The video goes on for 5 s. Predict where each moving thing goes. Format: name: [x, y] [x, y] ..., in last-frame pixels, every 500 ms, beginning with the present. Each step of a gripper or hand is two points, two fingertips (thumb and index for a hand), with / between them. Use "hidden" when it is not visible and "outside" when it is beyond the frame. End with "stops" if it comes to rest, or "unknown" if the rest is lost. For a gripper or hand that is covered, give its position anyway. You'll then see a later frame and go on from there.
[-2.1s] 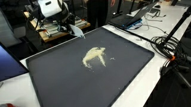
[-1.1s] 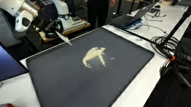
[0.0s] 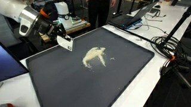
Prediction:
white plastic scraper: [65, 43] [61, 45] [61, 44] [60, 43] [59, 41] [59, 37] [60, 32] [61, 28] [64, 21] [69, 14] [78, 11]
gripper: [69, 42]/[70, 41] [66, 44]/[66, 44] [67, 42]/[67, 42] [66, 42]/[66, 42] [64, 42]/[64, 41] [63, 37]/[63, 37] [66, 31]/[66, 31] [66, 28]/[66, 28] [66, 24]/[67, 23] [69, 19]/[70, 18] [76, 16]/[76, 16]

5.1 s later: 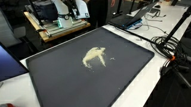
white plastic scraper: [81, 10] [88, 13] [91, 19] [93, 25] [94, 37] [94, 44] [93, 51] [91, 53] [89, 55] [88, 54] [91, 44]
gripper: [78, 15]/[79, 15] [86, 19]/[86, 19] [86, 22]/[87, 22] [92, 29]/[92, 29] [92, 39]/[92, 39] [91, 47]/[91, 47] [90, 52]/[90, 52] [88, 54]/[88, 54] [86, 56]/[86, 56] [84, 57]/[84, 56] [84, 49]/[85, 49]

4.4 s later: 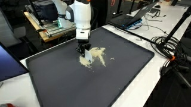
white plastic scraper: [87, 56] [90, 46] [93, 36] [98, 27] [103, 21] [107, 19] [111, 20] [113, 23] [113, 27] [114, 30] [113, 32]
human hand: [111, 4]/[112, 6] [111, 4]/[112, 6] [112, 4]/[112, 6] [112, 4]/[112, 6] [114, 4]/[115, 5] [116, 3]/[116, 5] outside outside outside outside outside
gripper: [84, 57]/[84, 57] [84, 51]/[84, 51] [90, 39]/[91, 39] [96, 29]/[96, 29] [100, 23]/[100, 23] [104, 21]/[104, 21] [108, 22]/[108, 23] [111, 26]/[111, 27] [112, 31]/[112, 31] [111, 32]/[111, 32] [110, 34]/[111, 34]

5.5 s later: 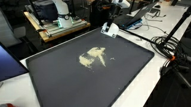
white plastic scraper: [110, 30] [105, 29] [100, 30] [96, 32] [94, 34] [91, 34] [93, 35] [95, 36] [92, 40] [92, 42] [91, 43]
gripper: [107, 32]/[107, 32] [101, 31]/[101, 31] [96, 32]/[96, 32] [92, 34]/[92, 34] [90, 37]/[90, 37] [86, 36]/[87, 36] [89, 36]/[90, 35] [90, 38]/[91, 37] [88, 42]/[89, 41] [88, 43]/[89, 43] [89, 44]/[89, 43]

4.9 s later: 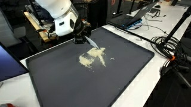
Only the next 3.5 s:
white plastic scraper: [92, 43] [87, 45] [88, 49] [89, 53] [89, 53] [84, 49] [78, 35] [77, 24]
human hand: [112, 3]/[112, 5] [112, 3]/[112, 5] [111, 3]/[112, 5] [111, 3]/[112, 5] [111, 3]/[112, 5] [112, 4]/[112, 6] [113, 6]/[113, 8] [113, 7]/[114, 9]
gripper: [89, 44]/[89, 43] [88, 46]/[88, 46] [86, 49]/[86, 48] [87, 49]/[88, 49] [87, 51]/[87, 50] [83, 48]/[83, 48] [76, 36]/[76, 35] [74, 23]/[74, 22]

